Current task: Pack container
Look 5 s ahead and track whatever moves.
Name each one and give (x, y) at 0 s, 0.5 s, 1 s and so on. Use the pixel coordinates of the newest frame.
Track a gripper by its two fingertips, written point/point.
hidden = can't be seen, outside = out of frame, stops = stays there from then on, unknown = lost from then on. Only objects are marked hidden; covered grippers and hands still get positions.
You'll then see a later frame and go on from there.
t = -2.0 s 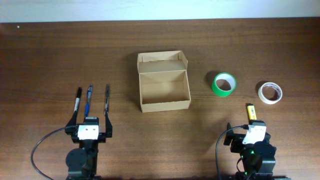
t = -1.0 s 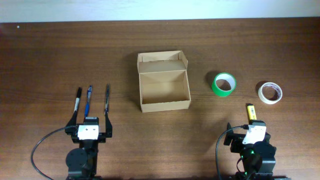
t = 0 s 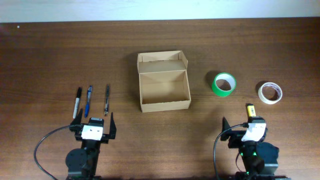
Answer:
green tape roll: (223, 84) (223, 84) (223, 84) (223, 84) (223, 84) (225, 81) (215, 66) (173, 63) (160, 82) (154, 88) (153, 89)
robot's left gripper: (83, 110)/(110, 113) (80, 108)/(108, 109) (67, 74)/(96, 72) (85, 88)/(107, 84) (88, 93)/(110, 89) stops
robot's right gripper: (226, 119)/(251, 119) (214, 111)/(236, 105) (220, 61)/(244, 58) (225, 69)/(242, 73) (226, 80)/(243, 84) (231, 90)/(232, 90) (232, 56)/(232, 56) (174, 62)/(174, 62) (164, 85)/(164, 84) (160, 84)/(162, 82) (163, 80)/(167, 75)

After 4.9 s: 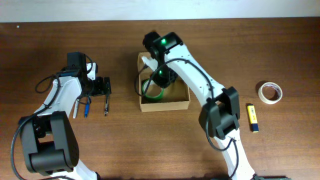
white masking tape roll: (270, 93) (270, 93) (270, 93) (270, 93) (270, 93) (260, 87) (217, 58) (153, 83) (156, 81) (154, 85) (153, 86)
robot's right gripper: (164, 87)/(167, 85) (237, 39)/(248, 36) (284, 82)/(295, 89) (275, 93)/(283, 101) (271, 99)/(279, 107) (267, 100)/(267, 100) (213, 54)/(213, 54) (159, 76)/(159, 75) (163, 74)/(163, 74) (160, 79)/(161, 79) (160, 83)/(163, 80)

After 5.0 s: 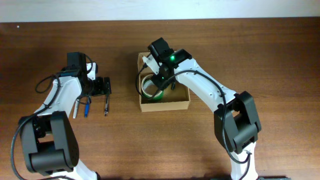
robot's right gripper: (160, 83)/(163, 80) (158, 66)/(164, 60) (161, 67)/(161, 67) (160, 77)/(160, 77) (160, 82)/(160, 81) (160, 81)/(160, 81) (160, 82)/(160, 82) (161, 83)/(161, 83) (183, 42)/(183, 42) (265, 45)/(265, 45) (246, 94)/(258, 93)

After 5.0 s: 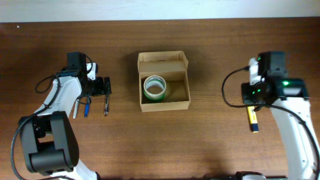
yellow highlighter with blue cap: (253, 118) (253, 118) (253, 118) (252, 118) (241, 105) (204, 56) (158, 83) (155, 94) (159, 98) hidden hidden
robot's right gripper: (246, 94)/(258, 93) (243, 109)/(260, 108) (248, 113)/(263, 113) (246, 117)/(257, 118) (241, 110)/(242, 110) (199, 53)/(200, 52) (153, 89)/(153, 87) (163, 94)/(163, 92) (165, 99)/(165, 98) (167, 102)/(167, 95) (165, 55)/(175, 44)

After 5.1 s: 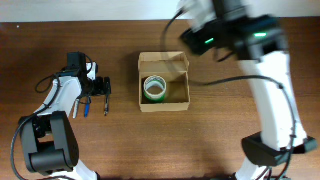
robot's left gripper: (88, 93)/(110, 89) (86, 101)/(108, 97) (50, 66)/(80, 62) (48, 76)/(72, 76) (68, 103)/(86, 103) (70, 102)/(87, 102) (68, 100)/(81, 100) (73, 103)/(83, 103) (78, 102)/(78, 102) (87, 34)/(88, 35) (150, 75)/(150, 76)
robot's right gripper: (182, 39)/(195, 29) (257, 31)/(285, 34) (262, 39)/(289, 44) stops

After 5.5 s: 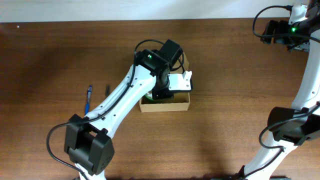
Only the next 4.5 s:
robot's left gripper: (166, 93)/(166, 93) (165, 99)/(165, 99) (165, 97)/(165, 100) (162, 98)/(162, 99) (120, 60)/(128, 72) (81, 101)/(96, 103) (86, 108)/(100, 109) (85, 106)/(96, 107) (87, 106)/(97, 107) (90, 108)/(91, 108)

